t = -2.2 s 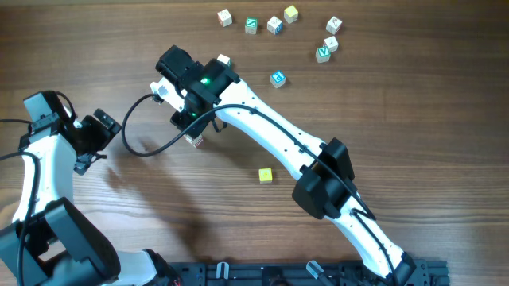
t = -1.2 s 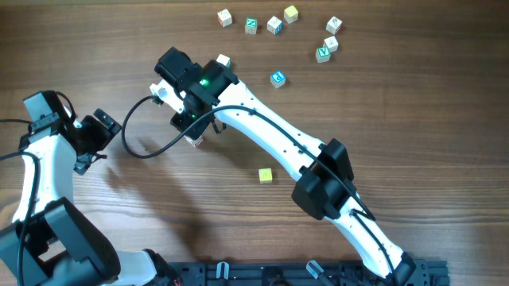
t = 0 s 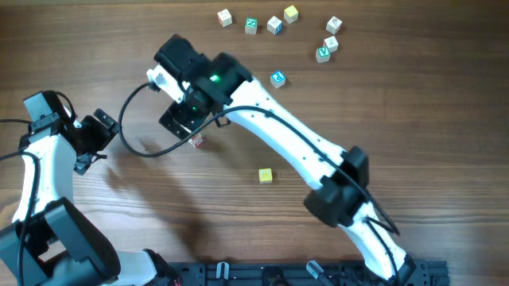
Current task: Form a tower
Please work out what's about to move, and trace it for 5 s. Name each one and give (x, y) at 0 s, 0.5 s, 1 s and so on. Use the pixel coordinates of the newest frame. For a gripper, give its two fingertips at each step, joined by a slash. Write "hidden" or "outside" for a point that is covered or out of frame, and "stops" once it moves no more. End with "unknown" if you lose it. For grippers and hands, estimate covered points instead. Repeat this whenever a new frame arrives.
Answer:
robot's right gripper: (174, 129)/(198, 97) (246, 113)/(287, 105) (263, 145)/(304, 138) (247, 183)/(280, 172) (261, 179)/(270, 176) (229, 124)/(238, 118) (186, 79)/(195, 72) (185, 126)/(192, 118) (179, 102)/(186, 94) (186, 122)/(192, 114) (186, 124)/(192, 115)

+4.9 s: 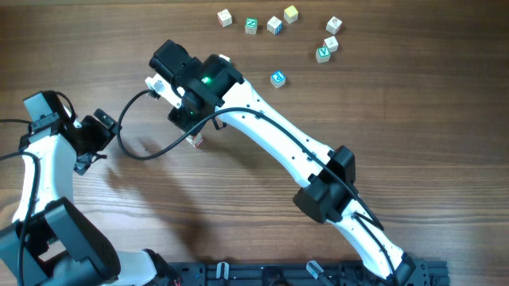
robot's left gripper: (91, 156)/(116, 127) (91, 156)/(116, 127) (91, 156)/(116, 127) (91, 156)/(116, 127) (91, 156)/(116, 127) (91, 127)/(119, 105) (122, 100)/(122, 100) (140, 99)/(140, 99) (159, 103)/(159, 103) (169, 103)/(169, 103) (169, 104)/(169, 104)
robot's right gripper: (185, 123)/(191, 115) (185, 127)/(190, 118) (186, 129)/(192, 120) (182, 129)/(192, 114) (214, 74)/(236, 68) (269, 121)/(270, 121) (232, 149)/(233, 150) (214, 148)/(214, 149) (209, 144)/(209, 144) (205, 141)/(205, 141) (202, 138)/(202, 138)

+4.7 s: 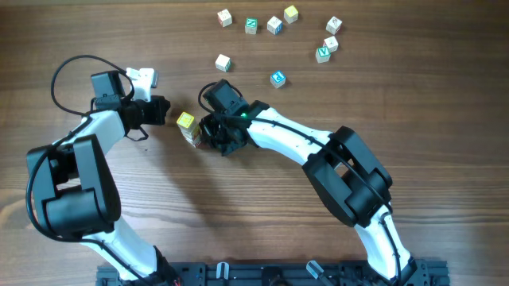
robot's left gripper: (169, 104)/(169, 104) (169, 104)/(169, 104) (169, 104)/(169, 104) (166, 104)/(166, 104) (160, 106)/(160, 106) (158, 106)/(158, 106) (158, 106)/(158, 106) (141, 80)/(145, 80) (134, 64)/(178, 73) (166, 105)/(202, 115) (170, 121)/(204, 132)
robot's right gripper: (205, 141)/(205, 141) (203, 138)/(203, 138) (202, 137)/(202, 138) (213, 135)/(213, 135) (207, 136)/(207, 136) (203, 136)/(203, 136) (202, 137)/(202, 137) (242, 127)/(242, 127) (260, 121)/(265, 124) stops

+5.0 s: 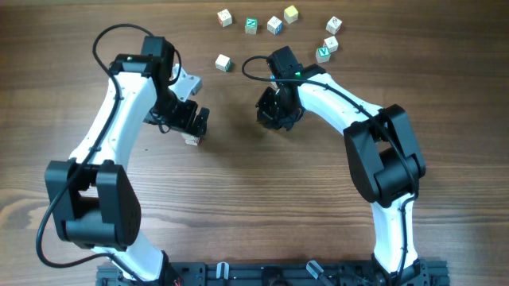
robot's left gripper: (170, 121)/(204, 132) (172, 124)/(200, 133) (173, 129)/(199, 136) (175, 129)/(195, 135) (178, 130)/(197, 136) (180, 130)/(194, 135) (181, 131)/(193, 135) (176, 129)/(198, 137) (171, 126)/(205, 138) (128, 90)/(169, 88) (91, 95)/(131, 83)
robot's right gripper: (260, 121)/(265, 125) (260, 121)/(265, 125) (260, 121)/(265, 125) (260, 121)/(266, 125) (260, 121)/(266, 125) (260, 121)/(266, 125) (261, 121)/(266, 125) (261, 121)/(266, 125) (261, 121)/(266, 125) (264, 127)/(265, 127) (238, 134)/(238, 134)

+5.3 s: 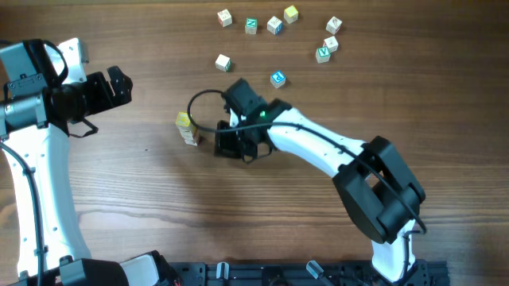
robot's right gripper: (217, 153)/(218, 153) (195, 158)/(196, 158) (215, 136)/(215, 136) (208, 133)/(208, 134) (203, 135)/(204, 135) (201, 132)/(201, 132) (201, 132)/(201, 132) (205, 136)/(205, 136) (214, 154)/(214, 154) (220, 126)/(220, 126) (206, 108)/(241, 116)

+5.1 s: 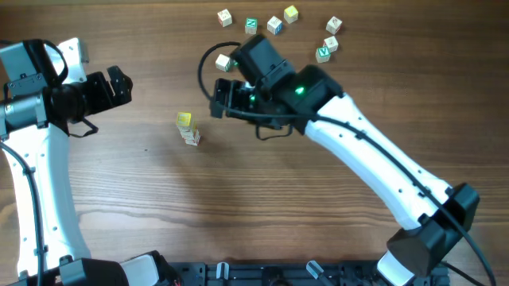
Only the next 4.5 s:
robot's left gripper: (91, 95)/(131, 83) (124, 80)/(166, 75) (149, 83)/(193, 83) (172, 97)/(213, 104) (176, 115)/(214, 122) (171, 123)/(208, 130) (170, 119)/(208, 126) (164, 116)/(203, 123) (163, 123)/(201, 129) (169, 132)/(195, 136)
robot's right gripper: (214, 106)/(255, 115) (288, 87)/(326, 106) (296, 74)/(334, 93) (296, 78)/(335, 95) (297, 80)/(336, 96) stops

